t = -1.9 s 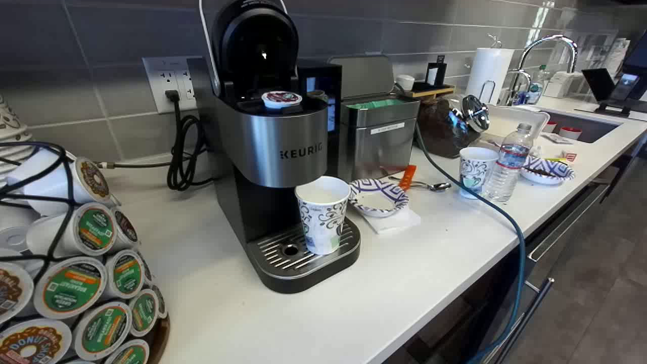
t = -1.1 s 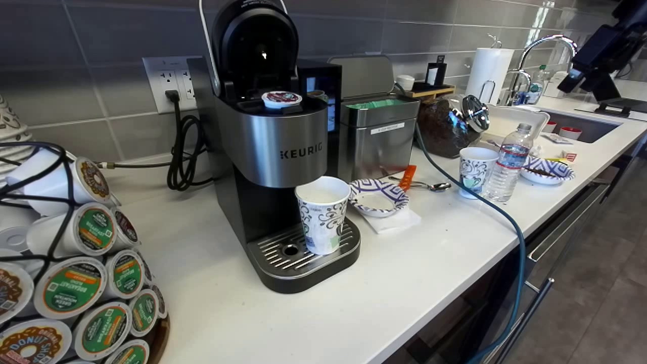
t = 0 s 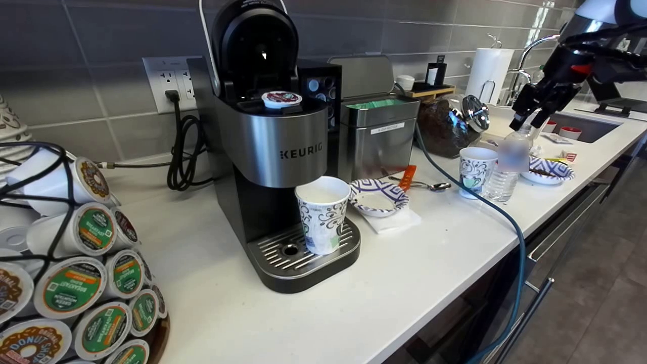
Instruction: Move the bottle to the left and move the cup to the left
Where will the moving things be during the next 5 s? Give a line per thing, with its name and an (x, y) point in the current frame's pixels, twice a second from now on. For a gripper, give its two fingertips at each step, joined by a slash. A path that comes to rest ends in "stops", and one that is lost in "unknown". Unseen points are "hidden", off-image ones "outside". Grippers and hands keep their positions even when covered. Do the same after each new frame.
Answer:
clear plastic water bottle: (510, 166) (512, 164) (514, 158) (514, 127) (483, 114) (453, 120) (438, 121) (429, 129) (426, 132) stops
gripper: (534, 126)/(515, 129) (525, 128)/(516, 129) (529, 122)/(520, 124) (531, 96)/(522, 98) (500, 76)/(491, 77) (461, 87)/(453, 88) (447, 90)/(439, 91) (439, 98)/(431, 99) (438, 102)/(427, 103) (452, 76)/(427, 77) (473, 56)/(452, 49)

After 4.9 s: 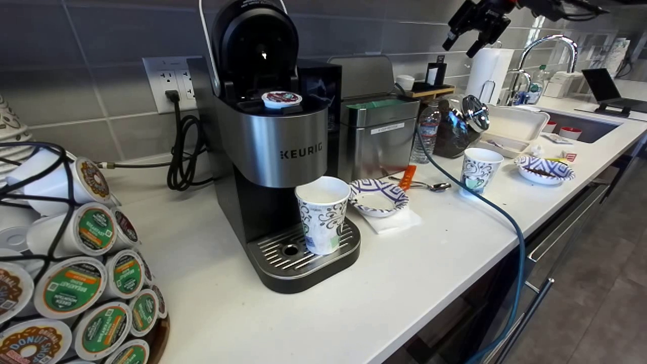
patterned paper cup: (478, 173) (478, 173) (478, 173) (478, 173) (480, 173) (482, 172) (484, 168) (490, 142) (492, 140) (481, 175) (470, 208)
gripper: (469, 56)/(447, 50) (539, 94)/(518, 89) (569, 138)/(538, 139) (543, 142)/(510, 138) (533, 146)/(498, 142) (518, 158)/(494, 156) (504, 165)/(500, 164) (496, 140)/(495, 140) (520, 113)/(519, 113) (490, 153)/(489, 153) (472, 185)/(472, 185)

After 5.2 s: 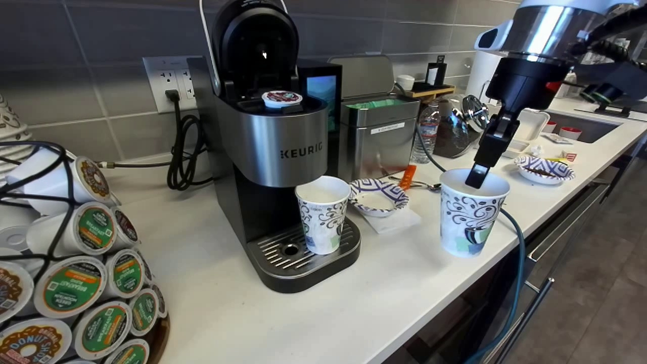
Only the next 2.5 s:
patterned paper cup: (469, 212) (431, 223) (409, 244) (391, 243) stops
gripper: (472, 184)/(472, 185) (436, 196)/(435, 196) (416, 218)/(415, 219) (397, 215)/(397, 216) (396, 213)/(391, 220) (413, 180)/(400, 194)

